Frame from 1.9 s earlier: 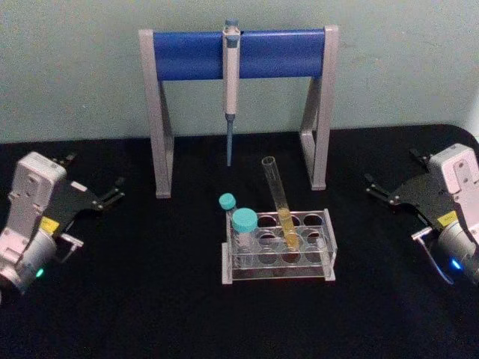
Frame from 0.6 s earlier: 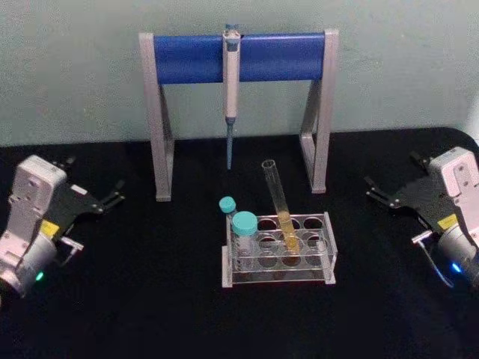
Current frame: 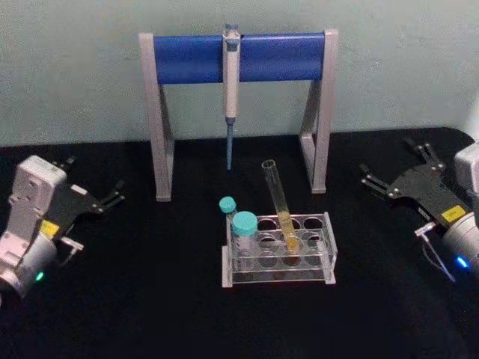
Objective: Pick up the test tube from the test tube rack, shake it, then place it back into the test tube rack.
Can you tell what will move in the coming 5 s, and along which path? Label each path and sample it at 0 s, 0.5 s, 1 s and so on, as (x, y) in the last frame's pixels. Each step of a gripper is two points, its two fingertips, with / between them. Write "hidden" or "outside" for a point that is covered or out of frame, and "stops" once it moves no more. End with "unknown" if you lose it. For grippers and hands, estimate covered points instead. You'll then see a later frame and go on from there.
glass test tube with yellow liquid: (281, 206) (281, 206) (281, 206) (281, 206) (281, 206) (281, 206) (281, 206) (281, 206) (282, 208) (287, 190) (304, 149)
robot's right gripper: (365, 169)/(408, 144) (320, 189)/(357, 155) (277, 207)/(309, 170) (264, 205)/(294, 170) (260, 207)/(290, 173) (261, 204)/(292, 171) (263, 202)/(289, 173) (270, 193)/(282, 181) (274, 191)/(281, 184) (280, 179)/(287, 172) (306, 128)/(315, 121)

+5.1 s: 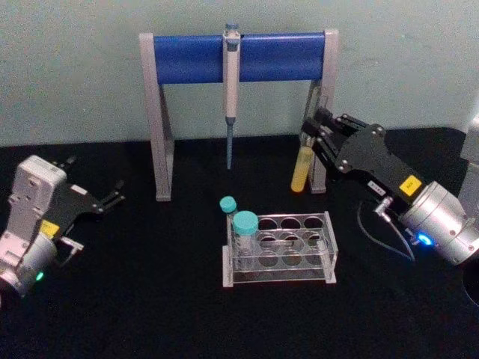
glass test tube with yellow liquid: (308, 140) (312, 135) (309, 145) (328, 166) (346, 133) (316, 142) (324, 161) (338, 155) (336, 138) (313, 157) (331, 178)
robot's right gripper: (311, 123)/(319, 116) (315, 120)/(323, 113) (305, 135)/(312, 126) (331, 161)/(338, 151) (349, 113)/(358, 106) (317, 114)/(325, 107) (318, 154)/(324, 145) (356, 143)/(364, 135) (330, 117)/(339, 109) (302, 129)/(309, 121) (334, 161)/(339, 152)

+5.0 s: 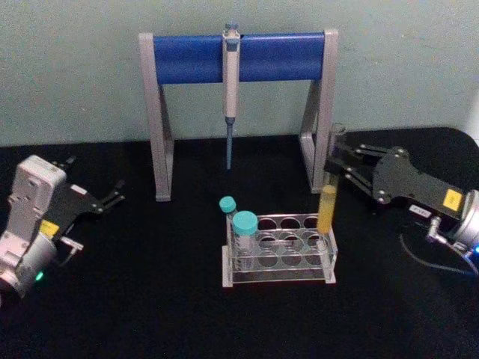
glass test tube with yellow liquid: (331, 178) (344, 151) (314, 137) (316, 147) (318, 157) (316, 166) (308, 172) (300, 178) (296, 185) (293, 192) (290, 199)
robot's right gripper: (334, 161)/(339, 152) (343, 137)/(350, 129) (314, 124)/(322, 116) (302, 144)/(308, 135) (326, 156)/(331, 147) (314, 151)/(320, 142) (304, 158)/(310, 149) (298, 165)/(305, 157) (296, 170)/(302, 162) (291, 176)/(297, 169) (288, 183)/(293, 175)

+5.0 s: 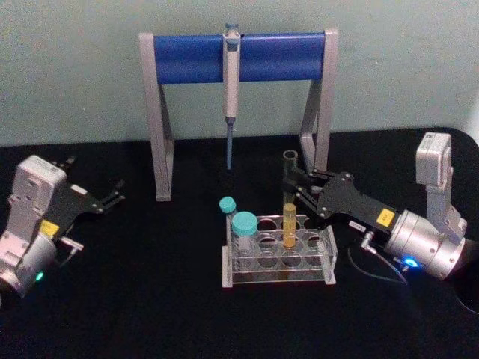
glass test tube with yellow liquid: (290, 199) (288, 200) (287, 201) (287, 204) (287, 205) (287, 206) (287, 207) (287, 207) (283, 207) stops
robot's right gripper: (288, 183)/(293, 175) (285, 186)/(291, 179) (284, 190)/(290, 182) (285, 193)/(291, 185) (284, 195)/(290, 187) (284, 195)/(290, 188) (284, 195)/(290, 188) (281, 198)/(290, 185) (274, 206)/(296, 177) (273, 208)/(299, 174) (315, 147)/(354, 121)

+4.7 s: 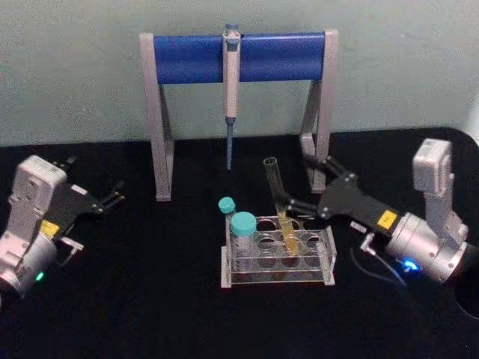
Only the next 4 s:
robot's right gripper: (279, 196)/(307, 162) (338, 138)/(381, 118) (351, 182)/(394, 166) stops

